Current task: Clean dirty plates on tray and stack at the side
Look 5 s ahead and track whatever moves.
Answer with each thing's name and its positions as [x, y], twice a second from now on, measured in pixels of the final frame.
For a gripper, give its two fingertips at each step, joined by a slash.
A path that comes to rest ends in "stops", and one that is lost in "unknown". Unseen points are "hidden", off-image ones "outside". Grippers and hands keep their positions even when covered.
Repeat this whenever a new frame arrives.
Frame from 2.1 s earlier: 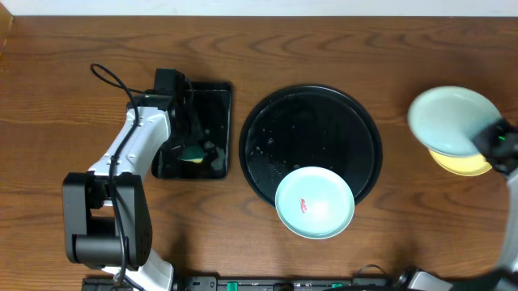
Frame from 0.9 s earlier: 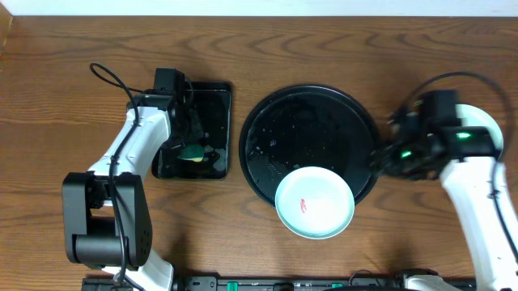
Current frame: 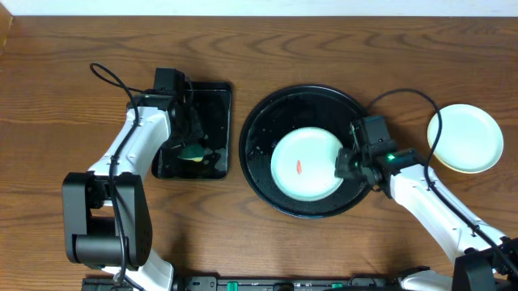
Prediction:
green and yellow sponge: [190, 147] [198, 144] [255, 142] [221, 136] [202, 135] [201, 132] [221, 116] [289, 138] [298, 151] [299, 158] [304, 167]
robot's left gripper: [187, 139]/[191, 137] [198, 136]/[202, 135] [259, 131]/[263, 131] [225, 128]/[229, 127] [197, 127]/[201, 126] [198, 128]/[201, 127] [210, 96]/[214, 96] [297, 124]/[301, 124] [299, 142]/[303, 143] [301, 139]/[304, 140] [313, 161]/[317, 161]

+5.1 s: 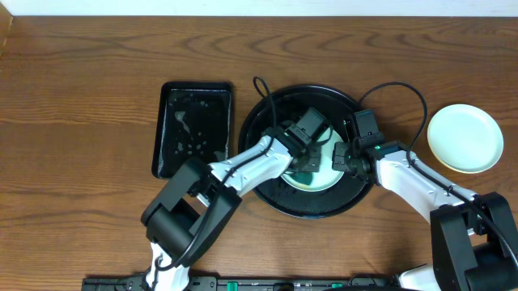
pale green plate: [310, 156] [309, 155] [309, 155] [308, 154] [308, 152] [308, 151] [308, 152] [307, 152] [307, 152] [309, 153] [316, 145]
green and yellow sponge: [304, 168] [305, 167] [306, 165] [307, 162] [306, 152] [313, 155] [306, 161] [277, 146] [233, 132] [200, 135] [189, 137]
robot's left gripper: [303, 159]/[307, 160] [288, 128]/[292, 129] [312, 139]/[315, 139] [296, 155]/[300, 155] [288, 130]/[292, 130] [318, 152]/[322, 152] [300, 154]/[304, 154] [282, 140]/[286, 141] [245, 111]/[250, 111] [180, 129]/[184, 128] [174, 128]/[199, 123]
robot's right gripper: [345, 157]/[345, 157] [343, 158]/[343, 158] [343, 158]/[343, 158] [343, 157]/[343, 157] [340, 157]/[340, 157] [342, 157]/[342, 157] [343, 157]/[343, 157] [343, 157]/[343, 157] [343, 157]/[343, 157] [343, 157]/[343, 157] [351, 125]/[351, 125]

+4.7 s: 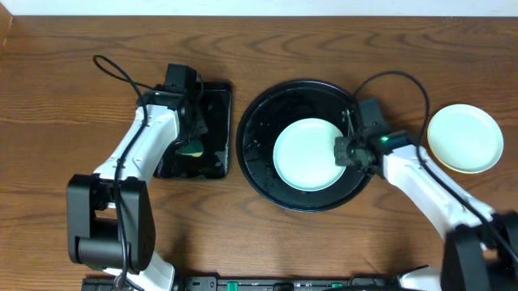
pale green plate: [310, 154] [319, 138] [322, 129] [321, 129] [319, 129] [319, 129] [320, 129] [319, 130] [313, 131] [308, 133] [321, 130]
robot's left gripper: [185, 133]/[189, 132] [169, 120]/[198, 113] [167, 124]/[199, 116] stops
robot's right gripper: [347, 150]/[347, 150] [353, 122]/[353, 122] [347, 121]/[347, 121] [341, 125]/[341, 125] [340, 123]/[340, 123] [340, 123]/[340, 123] [340, 123]/[340, 123] [340, 123]/[340, 123] [329, 125]/[329, 125] [332, 122]/[332, 122] [346, 121]/[346, 121]

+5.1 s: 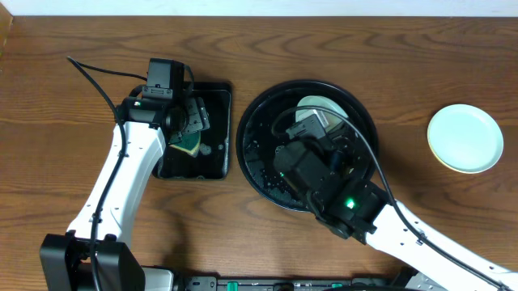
pale green plate: [324, 129] [323, 132] [342, 137] [405, 112] [439, 127] [466, 138] stops
robot's right gripper: [349, 121]/[349, 121] [348, 123]/[348, 123] [372, 126]/[372, 126] [453, 128]/[453, 128] [510, 160]/[510, 160] [499, 131]/[512, 147] [414, 119]/[434, 123] [355, 143]/[386, 135] [351, 149]/[388, 140] [353, 148]/[392, 139] [358, 165]/[400, 150]

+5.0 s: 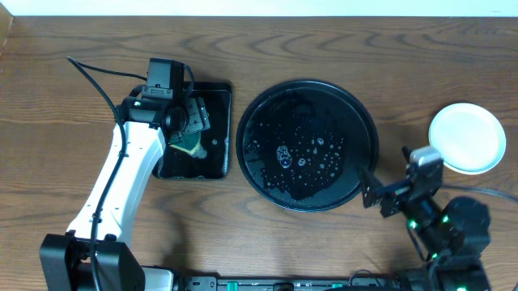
robot's left gripper: [167, 124]/[199, 116] [167, 124]/[199, 116] [167, 124]/[199, 116] [167, 124]/[199, 116] [172, 121]/[207, 115] [120, 154]/[156, 141] [123, 171]/[156, 161] [138, 171]/[169, 161] stops
robot's right gripper: [358, 165]/[400, 150] [357, 177]/[398, 161] [354, 177]/[393, 162] stops

